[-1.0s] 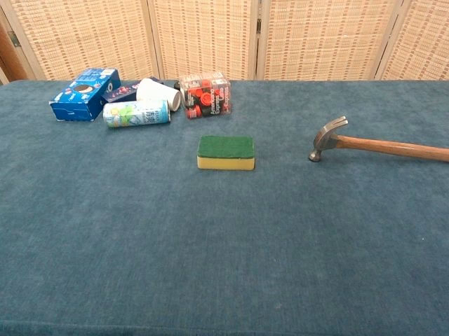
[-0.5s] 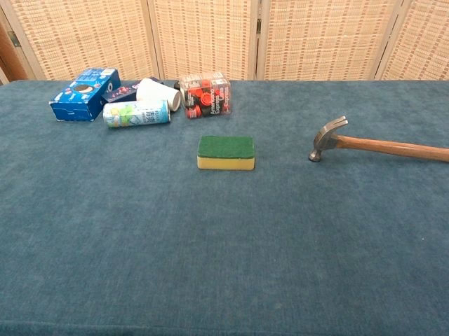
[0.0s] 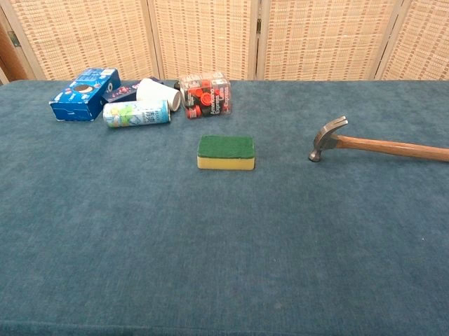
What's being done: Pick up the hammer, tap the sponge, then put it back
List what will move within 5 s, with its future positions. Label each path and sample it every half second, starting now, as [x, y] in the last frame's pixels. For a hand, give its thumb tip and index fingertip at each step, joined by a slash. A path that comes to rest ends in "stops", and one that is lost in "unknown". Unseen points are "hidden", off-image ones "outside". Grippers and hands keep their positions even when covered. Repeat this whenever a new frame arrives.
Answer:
claw hammer with wooden handle: [377, 145] [377, 145] [377, 145] [377, 145] [377, 145] [377, 145] [377, 145] [377, 144] [370, 138] [371, 128] [365, 110]
five-fingered robot hand: outside [448, 125]/[445, 87] [412, 129]/[388, 95] [375, 143]/[357, 114] [356, 152]/[340, 131] [353, 155]/[342, 139] [353, 152]/[344, 141] [354, 149]/[346, 143] [357, 142]/[347, 143] [360, 131]/[349, 136] [352, 113]/[340, 118]

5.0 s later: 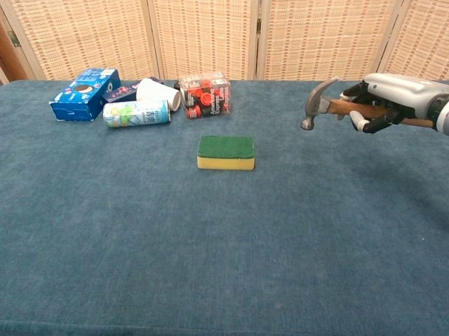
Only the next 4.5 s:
claw hammer with wooden handle: [365, 110] [316, 103] [288, 115] [281, 109] [282, 109] [279, 122] [293, 107] [337, 119] [362, 153] [361, 155]
five-fingered robot hand: [352, 113]/[340, 118] [304, 106]/[293, 113] [273, 119]/[265, 125] [267, 114]/[259, 120] [268, 114]/[260, 120] [265, 127]/[257, 132] [280, 111]/[271, 117] [324, 119]/[312, 112] [342, 136]/[324, 83] outside

